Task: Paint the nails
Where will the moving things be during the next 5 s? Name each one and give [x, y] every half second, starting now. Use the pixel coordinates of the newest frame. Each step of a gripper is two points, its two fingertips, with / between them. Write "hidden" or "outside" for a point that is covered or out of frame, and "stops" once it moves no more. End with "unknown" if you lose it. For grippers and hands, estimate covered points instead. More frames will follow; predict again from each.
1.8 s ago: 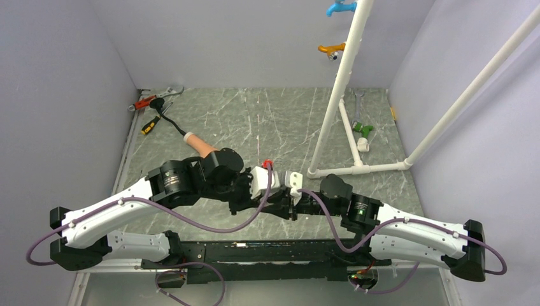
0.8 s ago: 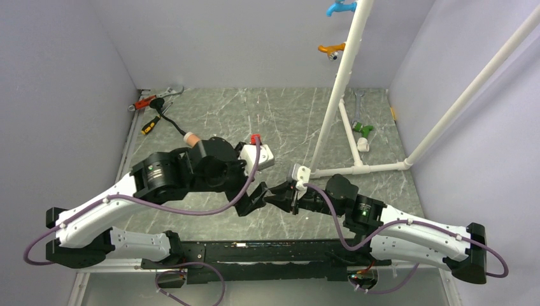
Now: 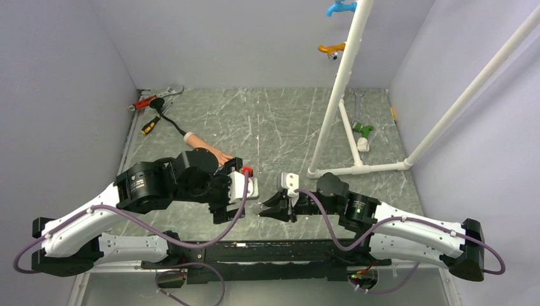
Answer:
nail polish brush cap: [257, 205] hidden hidden hidden hidden hidden hidden [264, 194] [256, 201] [257, 204] hidden
robot's left gripper: [243, 182]/[245, 213] [250, 189]/[249, 216] [253, 195]/[252, 216] [255, 199]/[255, 213] [257, 204]/[257, 208] [261, 198]/[262, 202] [262, 195]/[265, 201] [251, 173]/[263, 199] [245, 179]/[248, 208] [250, 186]/[250, 209] [254, 193]/[253, 211]
robot's right gripper: [260, 211]/[260, 206] [258, 212]/[258, 207] [257, 210]/[258, 205] [257, 209]/[258, 204] [258, 210]/[259, 205] [262, 204]/[263, 199] [263, 202]/[264, 197] [264, 199]/[265, 194] [260, 207]/[260, 202] stops

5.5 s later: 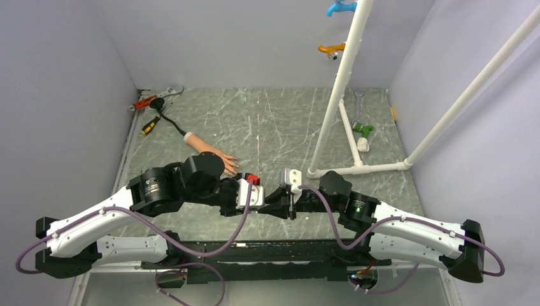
nail polish bottle: [259, 210] hidden hidden [262, 206] [267, 201] [263, 201] [259, 203] [257, 205] hidden hidden hidden
robot's left gripper: [257, 195]/[257, 209] [259, 199]/[259, 207] [262, 202]/[262, 205] [264, 197]/[265, 199] [260, 188]/[268, 201] [250, 174]/[262, 199] [244, 172]/[250, 201] [241, 176]/[245, 205] [245, 182]/[245, 210] [253, 192]/[252, 206] [255, 198]/[255, 202]

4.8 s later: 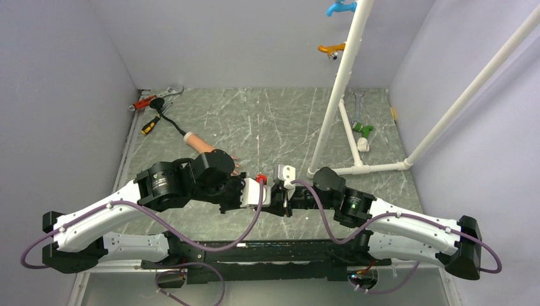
robot's left gripper: [253, 199]/[253, 203] [260, 195]/[260, 199] [261, 193]/[262, 197] [255, 182]/[262, 207] [256, 186]/[255, 212] [257, 197]/[255, 215] [257, 203]/[256, 207] [258, 201]/[259, 205] [258, 198]/[260, 202] [256, 191]/[263, 210] [247, 179]/[256, 209]

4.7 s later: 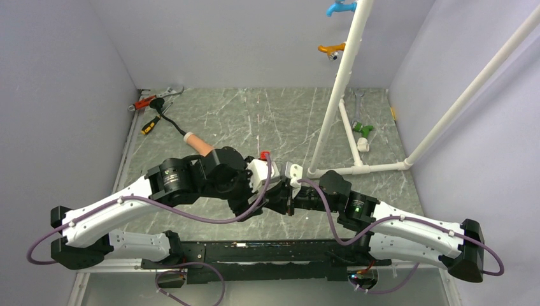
robot's left gripper: [254, 188]/[262, 212] [246, 178]/[253, 208] [246, 180]/[249, 212] [252, 185]/[252, 213] [255, 193]/[255, 204] [258, 197]/[259, 201] [259, 199]/[260, 202] [256, 190]/[263, 213] [253, 183]/[259, 212] [249, 180]/[253, 210] [248, 184]/[250, 212]

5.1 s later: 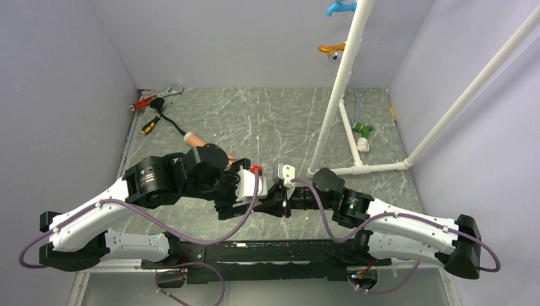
robot's left gripper: [249, 184]/[249, 211] [254, 192]/[253, 211] [252, 198]/[252, 205] [253, 203]/[253, 206] [254, 204]/[255, 207] [256, 197]/[262, 213] [247, 180]/[252, 202] [248, 189]/[246, 212] [250, 197]/[249, 210] [249, 202]/[249, 207] [250, 202]/[250, 207]

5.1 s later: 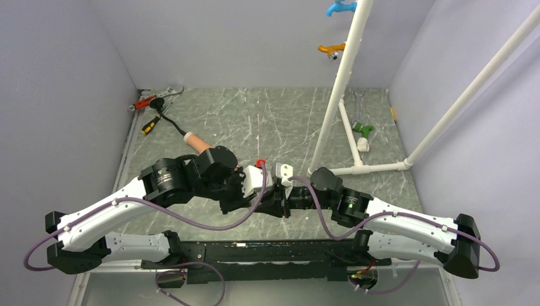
robot's left gripper: [250, 201]/[251, 205] [253, 198]/[255, 202] [253, 184]/[261, 209] [253, 183]/[256, 210] [253, 189]/[251, 212] [254, 199]/[254, 206] [256, 202]/[256, 207] [257, 197]/[258, 200] [256, 192]/[257, 196] [255, 189]/[257, 192] [253, 184]/[255, 188]
robot's right gripper: [254, 207]/[254, 202] [257, 204]/[258, 199] [262, 200]/[263, 195] [258, 204]/[258, 199] [255, 208]/[256, 204] [255, 208]/[255, 203] [256, 209]/[257, 204] [258, 204]/[259, 199] stops

